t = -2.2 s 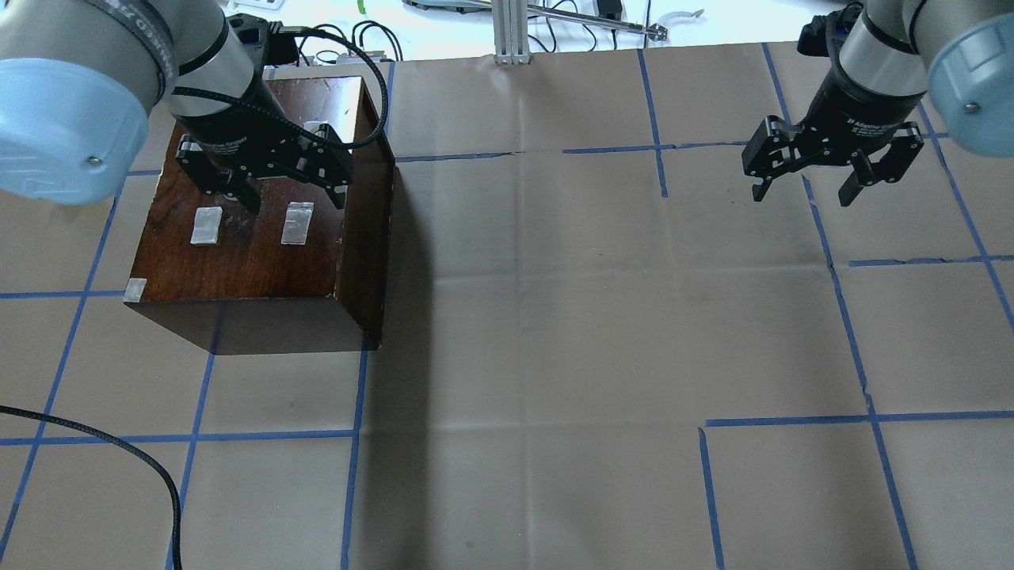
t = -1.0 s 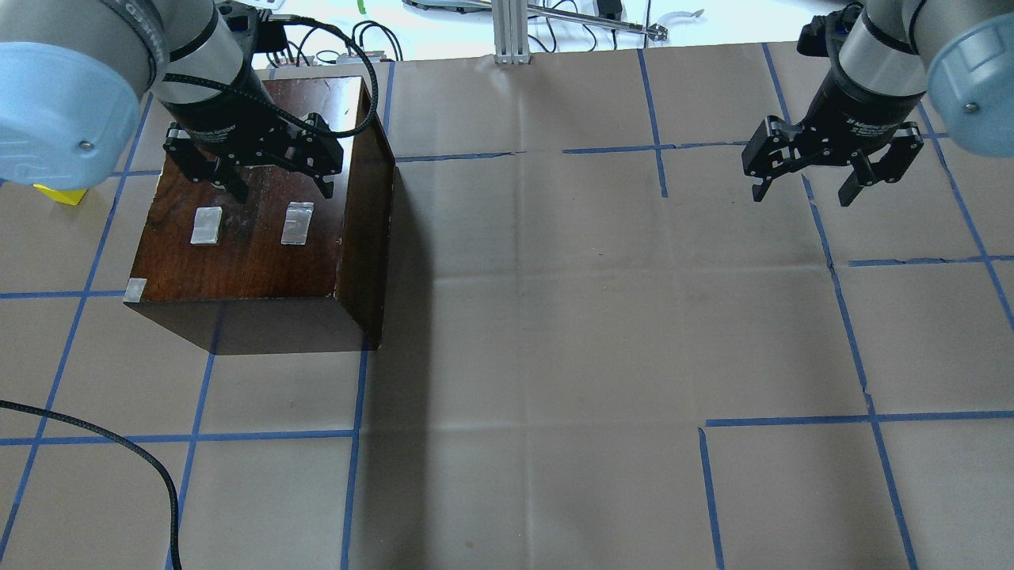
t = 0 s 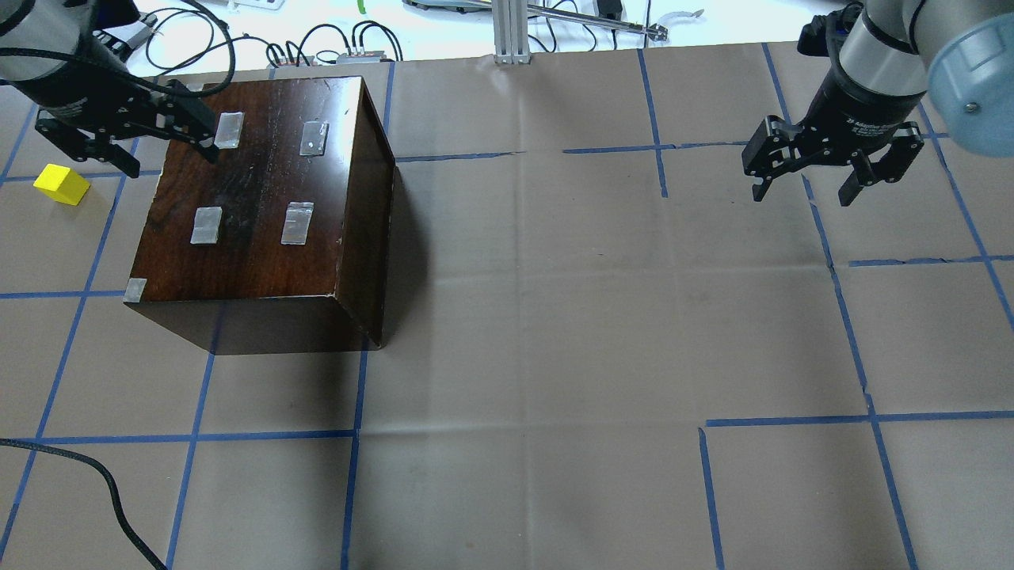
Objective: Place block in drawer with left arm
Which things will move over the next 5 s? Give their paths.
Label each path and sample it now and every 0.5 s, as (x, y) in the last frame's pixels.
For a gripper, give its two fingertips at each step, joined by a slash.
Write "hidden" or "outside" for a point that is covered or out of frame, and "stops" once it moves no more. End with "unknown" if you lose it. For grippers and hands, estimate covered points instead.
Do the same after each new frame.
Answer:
wooden drawer: hidden hidden hidden hidden hidden hidden hidden hidden (237, 212) (219, 214) (203, 214)
robot's left gripper: (141, 171)/(213, 157) (71, 175)/(136, 163) (51, 183)/(103, 171) (74, 200)/(119, 187) (96, 215)/(137, 201) (116, 225)/(155, 212) (126, 230)/(164, 217) (129, 232)/(166, 219) (118, 233)/(157, 221) (100, 236)/(140, 225) (83, 240)/(123, 230)

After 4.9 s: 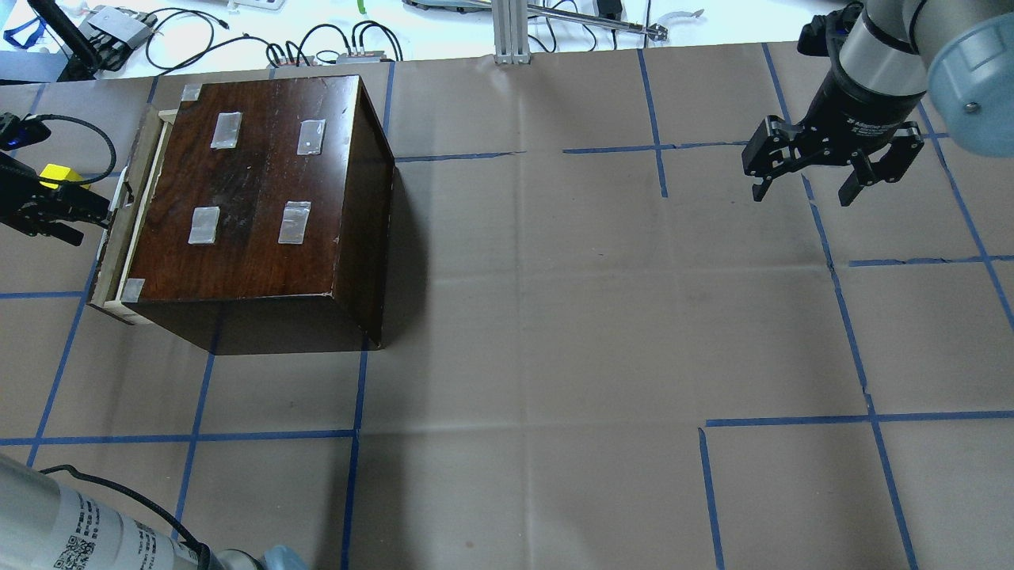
wooden drawer: (206, 214) (193, 215) (179, 215) (174, 215) (154, 218) stops
robot's left gripper: (85, 240)/(125, 230) (72, 243)/(113, 234) (52, 237)/(94, 230) (43, 237)/(86, 231) (20, 245)/(63, 239) (2, 239)/(47, 234) outside/(19, 210) outside/(2, 192) outside outside/(4, 170) (1, 177)/(44, 178)

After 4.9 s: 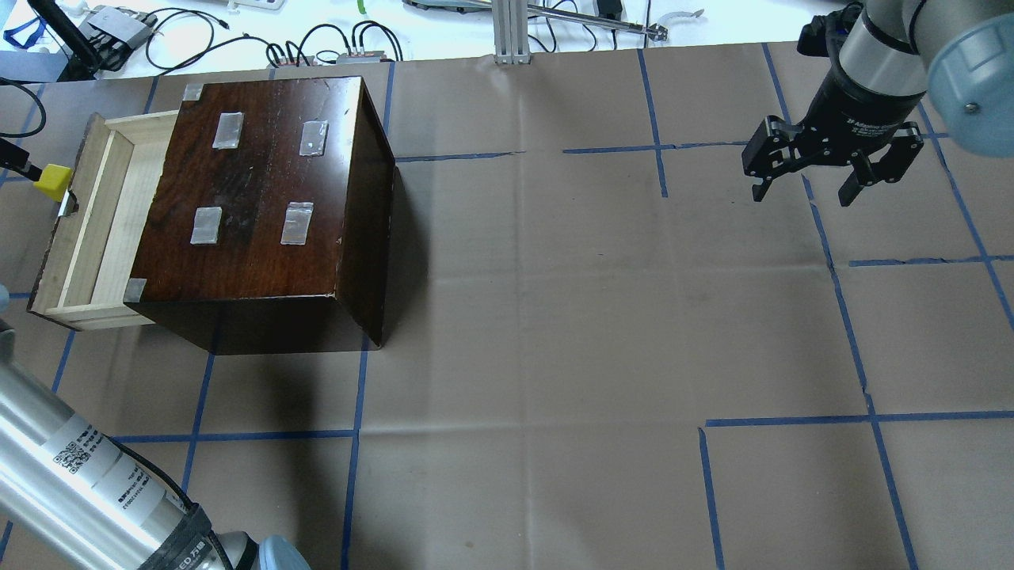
yellow block: (54, 182) (54, 182) (54, 182) (54, 182) (40, 180) (15, 177) (1, 180) (13, 183) (57, 187) (106, 196) (120, 208)
robot's left gripper: outside/(37, 176) (20, 185)/(62, 188) (30, 186)/(70, 190) (45, 186)/(76, 190) (46, 172)/(70, 176) outside/(25, 178) outside outside/(2, 198) (45, 191)/(83, 190) (92, 205)/(129, 202) (112, 214)/(146, 210)

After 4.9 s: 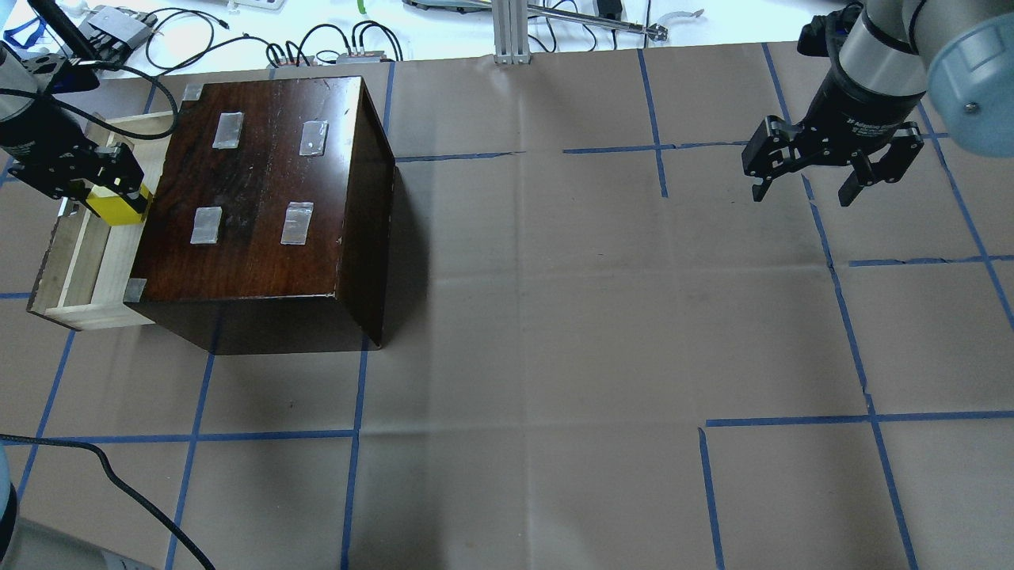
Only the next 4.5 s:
yellow block: (119, 203) (124, 227) (130, 251) stops
robot's left gripper: (108, 212)/(143, 208) (116, 216)/(151, 212) (79, 194)/(141, 188) (50, 178)/(119, 170) (89, 161)/(163, 148) (174, 153)/(250, 137) (237, 168)/(314, 158) (256, 202)/(332, 197) stops

